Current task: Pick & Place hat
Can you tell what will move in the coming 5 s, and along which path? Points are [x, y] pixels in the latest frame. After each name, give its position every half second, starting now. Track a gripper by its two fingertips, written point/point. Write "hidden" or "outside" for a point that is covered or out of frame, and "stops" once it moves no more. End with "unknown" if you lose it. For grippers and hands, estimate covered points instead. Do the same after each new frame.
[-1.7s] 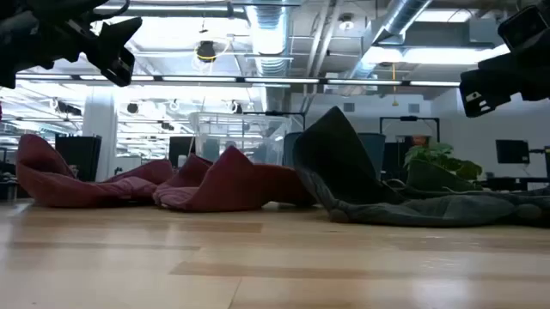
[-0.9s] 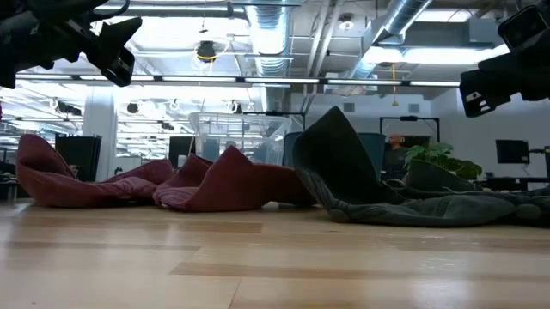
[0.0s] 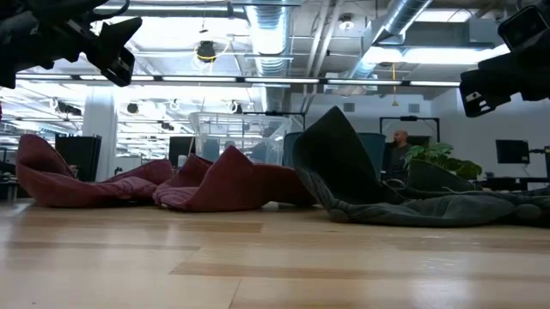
robot's left gripper: [139, 20]/outside [139, 20]/outside [139, 11]/outside [145, 24]/[120, 1] [162, 80]/[147, 59] [162, 80]/[147, 56] [173, 54]/[158, 28] [155, 85]/[144, 58] [149, 47]/[132, 14] outside [160, 55]/[154, 36]
robot's right gripper: [482, 60]/[466, 69] [482, 60]/[466, 69] [478, 61]/[463, 70] [468, 60]/[455, 67] [461, 39]/[449, 49] [453, 27]/[443, 40] [447, 58]/[440, 70] [443, 80]/[437, 90] [441, 78]/[434, 87] [438, 69]/[431, 79] [438, 69]/[431, 79]

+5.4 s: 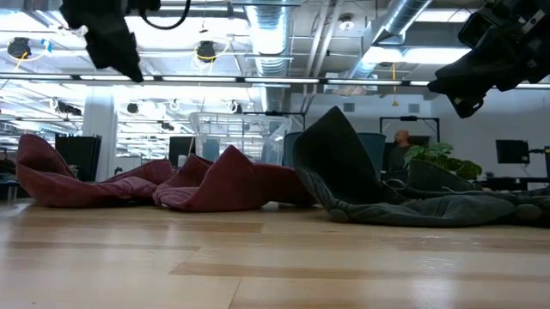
maroon baseball cap: [90, 179] [90, 179] [88, 180] [87, 181] [85, 181] [84, 181] [83, 181] [81, 179] [78, 170] [80, 146] [98, 115]
robot's left gripper: [140, 82]/[135, 66] [111, 147]/[106, 140] [98, 178]/[95, 176] [82, 208]/[82, 213] [85, 203]/[86, 204] [85, 203]/[85, 203] [81, 203]/[81, 203] [78, 203]/[79, 203] [105, 178]/[105, 178] [131, 123]/[131, 122] [139, 61]/[139, 61]

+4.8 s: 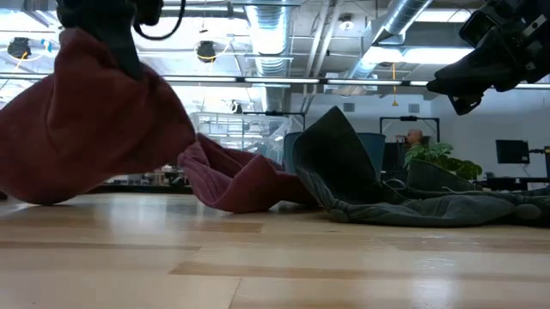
maroon baseball cap: [88, 124] [113, 103] [131, 82] [152, 58] [184, 36] [214, 27] [226, 28] [227, 36] [227, 54] [233, 86] [229, 107]
robot's left gripper: [139, 79]/[139, 79] [148, 46]/[148, 45] [175, 11]/[175, 10] outside outside outside outside outside [224, 5]/[224, 5] [237, 45]/[237, 45] [236, 57]/[236, 57]

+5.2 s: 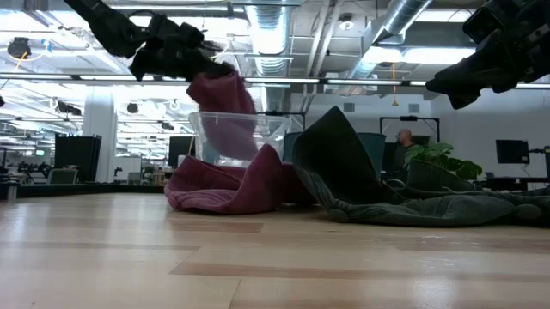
maroon baseball cap: [226, 114] [223, 120] [232, 117] [235, 129] [235, 139] [235, 146] [235, 152] stops
robot's left gripper: [230, 70]/[230, 70] [229, 80]/[229, 80] [238, 73]/[238, 73] [233, 97]/[233, 97] [234, 102]/[234, 102] [236, 112]/[236, 112] [236, 116]/[236, 115] [236, 119]/[236, 116] [235, 92]/[236, 88] [238, 57]/[235, 50] [222, 100]/[215, 97]
robot's right gripper: [436, 71]/[428, 78] [439, 78]/[431, 85] [439, 79]/[431, 84] [439, 79]/[431, 84] [439, 79]/[431, 84] [439, 79]/[431, 84] [439, 79]/[431, 84] [439, 79]/[431, 84] [439, 79]/[431, 84] [442, 86]/[434, 91] [442, 86]/[434, 91]

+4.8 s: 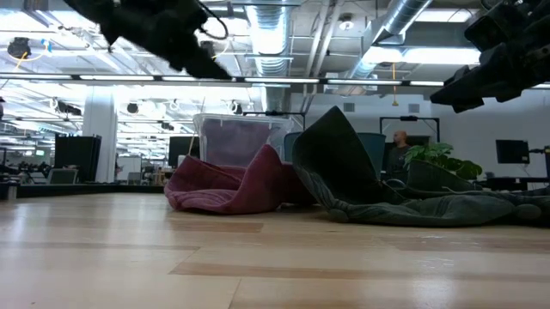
maroon baseball cap: [239, 184] [239, 184] [239, 184] [239, 184] [243, 184] [241, 182] [231, 165] [219, 133] [207, 90] [212, 60] [216, 31]
robot's left gripper: [230, 79]/[224, 73] [204, 123]/[195, 119] [196, 172]/[187, 173] [189, 176]/[178, 173] [179, 210]/[168, 210] [176, 206]/[171, 205] [179, 185]/[179, 185] [189, 60]/[189, 60] [180, 3]/[180, 3] outside outside

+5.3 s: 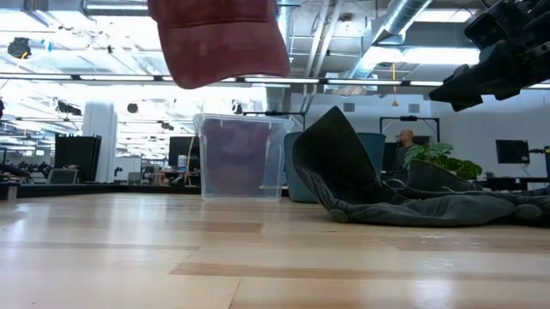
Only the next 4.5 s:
maroon baseball cap: [219, 13] [227, 21] [228, 39] [232, 67] [235, 70] [237, 81] [237, 105] [238, 130] [237, 135] [238, 143]
robot's left gripper: outside outside outside [230, 24]/[230, 24] [233, 20]/[233, 20] [238, 37]/[238, 37] [237, 70]/[237, 70] [236, 85]/[236, 85] [235, 91]/[235, 90] [234, 94]/[234, 94]

